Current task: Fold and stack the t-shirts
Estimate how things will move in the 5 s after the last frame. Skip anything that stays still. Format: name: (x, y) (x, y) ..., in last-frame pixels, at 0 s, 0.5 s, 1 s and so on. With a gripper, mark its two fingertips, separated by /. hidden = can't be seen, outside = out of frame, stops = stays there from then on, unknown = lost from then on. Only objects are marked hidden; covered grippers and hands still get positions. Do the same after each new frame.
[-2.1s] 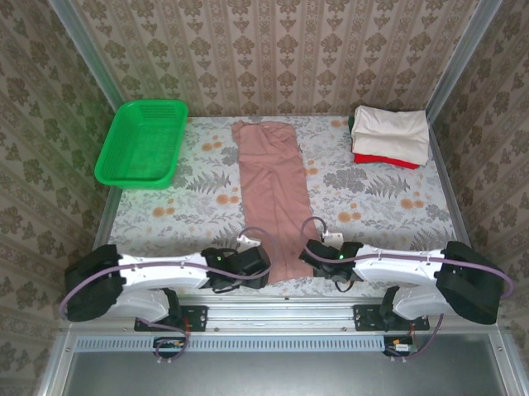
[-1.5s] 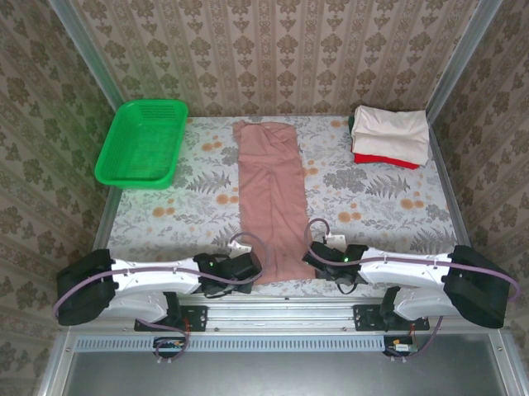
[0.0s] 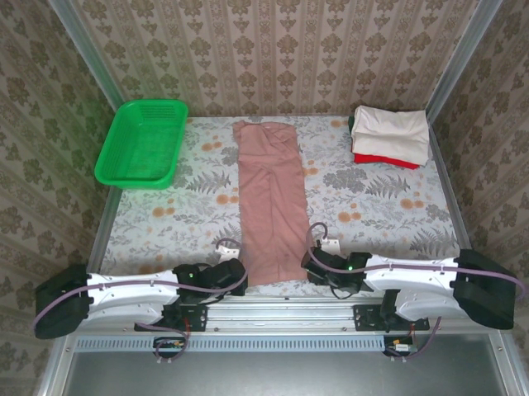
pink t-shirt: (272, 204) (272, 204) (269, 182) (270, 177) (270, 174) (270, 172) (270, 174) (272, 180) (275, 190) (277, 195) (277, 194)
robot's left gripper: (245, 279)/(245, 279) (243, 278)/(243, 278) (233, 228)/(233, 228) (239, 184)/(239, 184) (240, 167)/(241, 167) (230, 168)/(241, 165) (241, 205)/(253, 204) (234, 220)/(246, 220) (235, 202)/(249, 203) (252, 192)/(253, 192) (236, 182)/(248, 182)
robot's right gripper: (312, 270)/(323, 270) (315, 269)/(316, 269) (306, 222)/(307, 222) (298, 183)/(299, 183) (295, 166)/(295, 166) (299, 167)/(313, 169) (295, 206)/(304, 207) (292, 223)/(301, 222) (303, 212)/(315, 212) (297, 200)/(308, 199) (304, 200)/(315, 199)

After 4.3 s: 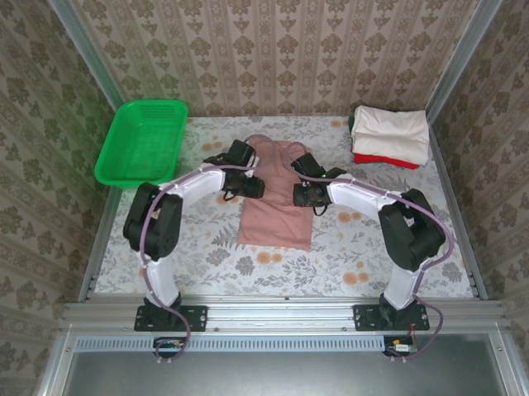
robot's left gripper: (247, 190)/(259, 192) (239, 186)/(247, 186) (230, 208)/(246, 208) (229, 234)/(246, 233) (239, 239)/(253, 238) (246, 241)/(249, 241) (243, 236)/(243, 236) (237, 217)/(238, 217) (242, 171)/(243, 171) (240, 166)/(248, 164) (244, 162)/(258, 162)
robot's right gripper: (299, 199)/(310, 199) (299, 199)/(309, 199) (304, 207)/(319, 208) (292, 245)/(309, 246) (297, 243)/(304, 243) (299, 241)/(300, 241) (303, 237)/(304, 237) (304, 217)/(305, 217) (303, 179)/(304, 180) (303, 175)/(308, 177) (294, 167)/(308, 170)

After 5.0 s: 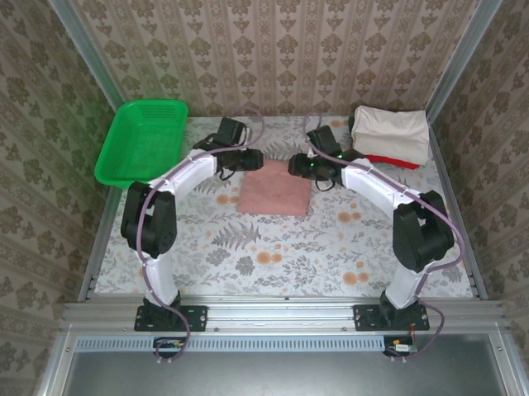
robot's left gripper: (245, 162)/(258, 162) (250, 173)/(261, 173) (249, 158)/(261, 158) (237, 166)/(248, 166) (251, 185)/(263, 186) (247, 196)/(258, 196) (225, 182)/(253, 182) (149, 205)/(180, 196) (191, 197)/(218, 192) (199, 198)/(225, 195) (205, 201)/(230, 197)
robot's right gripper: (294, 167)/(307, 170) (297, 170)/(313, 174) (297, 157)/(310, 160) (313, 160)/(329, 164) (291, 199)/(304, 200) (294, 209)/(312, 210) (298, 199)/(324, 200) (361, 193)/(392, 203) (359, 168)/(386, 179) (397, 125)/(424, 137) (402, 132)/(423, 148)

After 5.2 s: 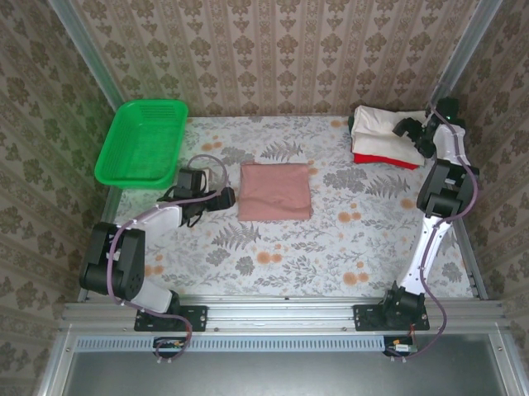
pink t-shirt: (275, 192) (275, 192) (275, 192) (275, 192) (275, 192) (275, 192) (272, 192) (268, 183) (269, 163) (302, 137) (328, 136)
stack of folded white, red and dark t-shirts: (389, 137) (362, 140) (334, 143) stops
robot's left gripper: (205, 200)/(230, 196) (207, 200)/(232, 196) (208, 201)/(232, 197) (211, 200)/(234, 196) (218, 198)/(241, 194) (226, 192)/(245, 189) (240, 190)/(253, 187) (237, 192)/(248, 188) (216, 187)/(229, 180) (210, 191)/(222, 184) (214, 191)/(227, 184)
robot's right gripper: (396, 133)/(415, 148) (356, 139)/(376, 146) (337, 152)/(357, 154) (353, 135)/(380, 136) (340, 164)/(368, 168) (299, 194)/(319, 196) (298, 191)/(311, 193) (279, 184)/(281, 184) (272, 148)/(273, 148) (311, 110)/(313, 110) (355, 136)/(356, 136)

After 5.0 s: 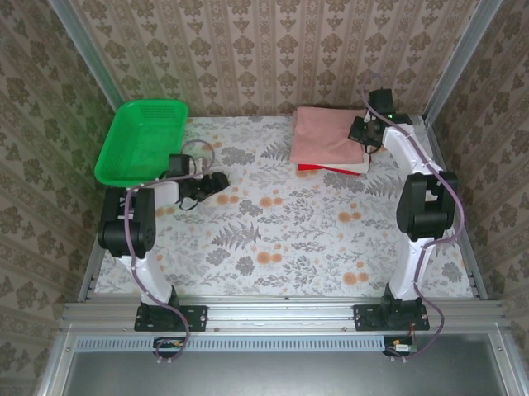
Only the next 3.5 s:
robot's left gripper: (215, 191)/(228, 184) (220, 192)/(235, 186) (207, 192)/(224, 185) (182, 193)/(207, 186) (171, 201)/(198, 194) (163, 205)/(191, 197) (150, 221)/(180, 215) (148, 203)/(176, 198)
robot's right gripper: (355, 135)/(357, 136) (361, 136)/(362, 137) (369, 131)/(381, 135) (325, 133)/(344, 135) (311, 136)/(340, 135) (315, 169)/(345, 165) (371, 205)/(403, 210) (361, 185)/(391, 188)

